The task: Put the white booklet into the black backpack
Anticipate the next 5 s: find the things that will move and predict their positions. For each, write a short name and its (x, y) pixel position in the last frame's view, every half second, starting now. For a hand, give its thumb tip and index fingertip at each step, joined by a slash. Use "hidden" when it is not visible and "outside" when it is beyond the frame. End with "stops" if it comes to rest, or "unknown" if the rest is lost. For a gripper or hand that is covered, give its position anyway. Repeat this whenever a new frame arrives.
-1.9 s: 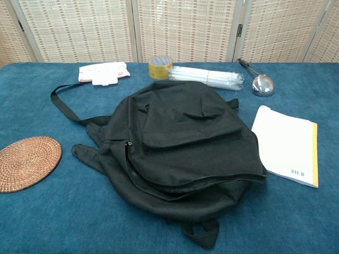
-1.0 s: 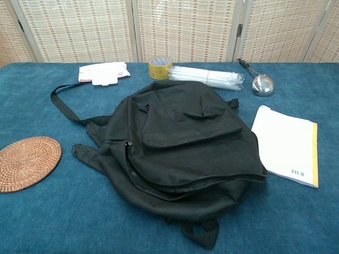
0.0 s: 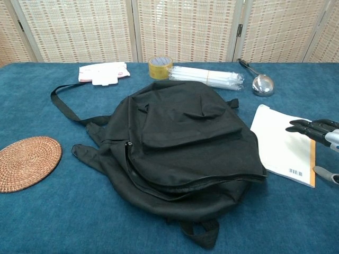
white booklet: (282, 146) (281, 145) (281, 144) (277, 139) (268, 134) (264, 130) (266, 131) (269, 130) (289, 121) (307, 63) (313, 24)
left robot hand: outside outside outside outside outside outside outside outside outside (24, 119)/(60, 74) (64, 141)/(108, 92)
right robot hand: (314, 169)/(287, 130) (316, 171)/(289, 132) (313, 170)/(284, 131) (307, 159)/(280, 119) (289, 154)/(261, 114) (280, 149)/(256, 116) (280, 147)/(265, 129) (283, 147)/(281, 136) (307, 133)/(308, 124) (330, 70)/(330, 57) outside

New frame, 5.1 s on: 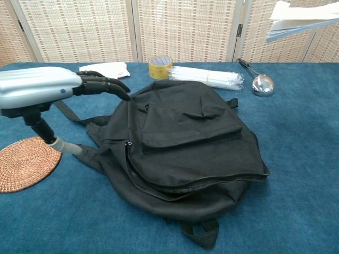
white booklet: (313, 18) (315, 20) (318, 21) (320, 23) (320, 25) (316, 23) (299, 9) (280, 19) (254, 114) (218, 150) (188, 153)
black backpack: (180, 151) (180, 151) (180, 151) (180, 151) (180, 150) (180, 149) (181, 144) (182, 137) stops
left robot hand: (81, 151)/(130, 99) (133, 179)/(185, 130) (164, 192)/(213, 149) (176, 184)/(208, 154) (182, 169)/(195, 152) (181, 149)/(179, 137) (168, 101)/(164, 86) (154, 81)/(150, 68) (158, 80)/(152, 68) (156, 77)/(151, 65) (155, 75)/(149, 63)
right robot hand: outside outside outside outside outside outside outside outside (308, 123)/(312, 105) (255, 160)/(253, 145) (217, 162)/(214, 151)

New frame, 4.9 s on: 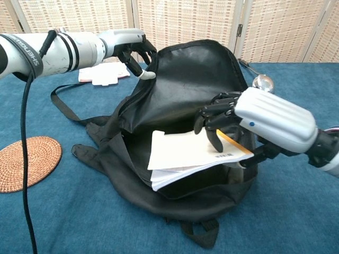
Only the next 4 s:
white booklet: (193, 154) (174, 149) (163, 144) (172, 141) (185, 144) (198, 164) (199, 164) hidden hidden
black backpack: (181, 135) (181, 135) (181, 135) (181, 134) (180, 137) (179, 149) stops
left robot hand: (155, 76)/(149, 63) (154, 74)/(149, 62) (154, 73)/(149, 62) (151, 72)/(147, 61) (149, 73)/(147, 63) (149, 78)/(154, 72) (146, 81)/(156, 63) (112, 75)/(124, 50) (39, 77)/(50, 47)
right robot hand: (224, 163)/(221, 151) (198, 159)/(194, 149) (182, 152)/(181, 144) (190, 149)/(175, 133) (213, 147)/(173, 107) (246, 149)/(210, 109) (269, 147)/(228, 103) (320, 130)/(284, 81) outside

